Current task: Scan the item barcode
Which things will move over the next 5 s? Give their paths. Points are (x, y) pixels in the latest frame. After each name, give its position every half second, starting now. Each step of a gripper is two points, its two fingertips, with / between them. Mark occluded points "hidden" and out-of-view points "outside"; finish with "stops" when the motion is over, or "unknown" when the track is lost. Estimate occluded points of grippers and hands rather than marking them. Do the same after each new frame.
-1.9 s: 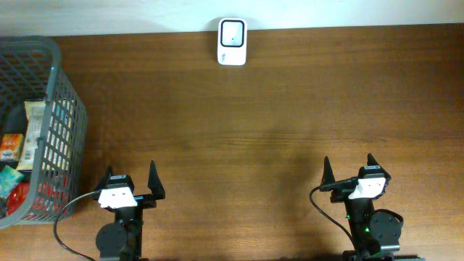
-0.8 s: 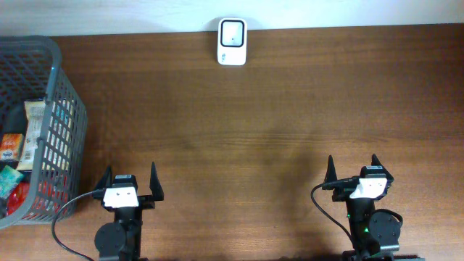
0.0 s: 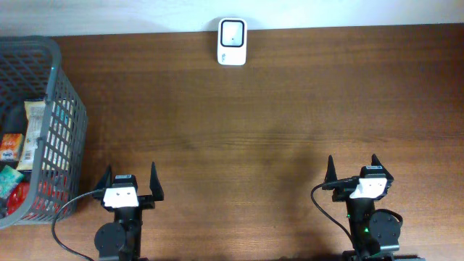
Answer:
robot's left gripper: (111, 166)/(152, 163) (111, 166)/(152, 163) (111, 166)/(152, 163) (111, 166)/(151, 164) (112, 159)/(154, 160) (96, 129)/(145, 134) (64, 36)/(120, 50) (19, 17)/(70, 20) outside outside/(6, 119) (15, 136)/(43, 120)

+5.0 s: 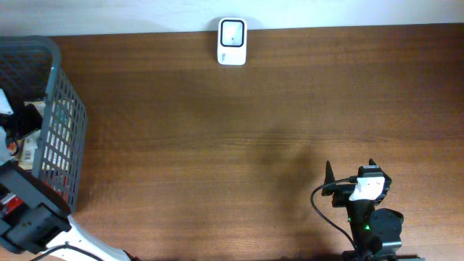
cream snack bag: (44, 135) (44, 135) (43, 134) (37, 128) (30, 117) (28, 73) (109, 78) (185, 121) (201, 130) stops
robot's left gripper: (15, 136)/(43, 120) (21, 138)/(50, 130) (27, 136)/(53, 130) (45, 127)/(45, 127) (17, 115)/(17, 115) outside (125, 74)/(125, 74) (186, 117)/(188, 117) (154, 82)/(187, 80) outside outside

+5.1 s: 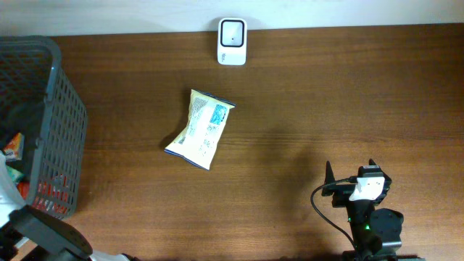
red snack packet: (35, 196) (35, 196) (35, 193) (26, 171) hidden (140, 51) (200, 98) (237, 127) stops
green tissue pack: (8, 181) hidden hidden hidden (23, 159) stops
orange tissue pack: (13, 147) (13, 146) (17, 144) (23, 134) stops
robot's left gripper: outside (19, 206)/(36, 172) (29, 205)/(37, 187) (16, 173)/(17, 171) outside (112, 30)/(112, 30) (229, 89)/(229, 89) (235, 108)/(256, 117) (129, 27)/(171, 29) outside outside/(13, 139)

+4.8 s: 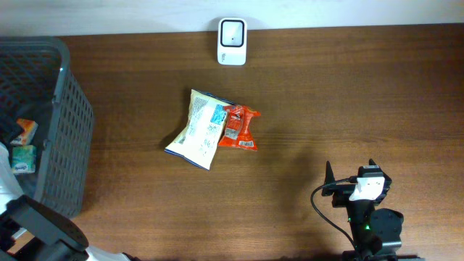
green tissue pack: (23, 159) (23, 159) (23, 159) (20, 112) (16, 65) (92, 85) (148, 114) (156, 119) (160, 123) stops
robot's left gripper: outside/(6, 131) outside/(31, 147) (15, 169)/(43, 156) (24, 163)/(30, 160) outside (114, 73)/(120, 72) (150, 128)/(163, 127) (139, 64)/(175, 65) outside/(21, 47) (4, 125)/(38, 108) (12, 125)/(48, 114)

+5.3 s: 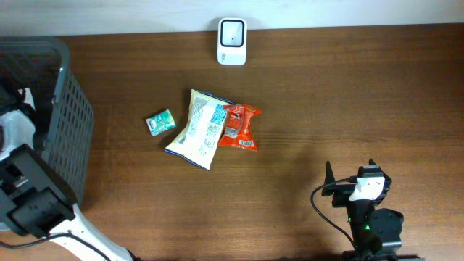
cream snack bag: (201, 130) (201, 130) (201, 130) (201, 130) (201, 130) (201, 130) (207, 133) (214, 136) (220, 139) stops
red snack packet: (239, 128) (239, 128) (239, 128) (239, 128) (239, 128) (239, 128) (245, 130) (253, 133) (260, 136) stops
robot's left gripper: (18, 132)/(50, 124) (23, 132)/(41, 127) (29, 127)/(29, 127) (1, 56)/(1, 56) (121, 65)/(122, 65) (171, 100)/(171, 100) (178, 105)/(186, 107) (177, 114)/(208, 123) (126, 57)/(166, 61) (119, 47)/(159, 49) (120, 48)/(160, 51)

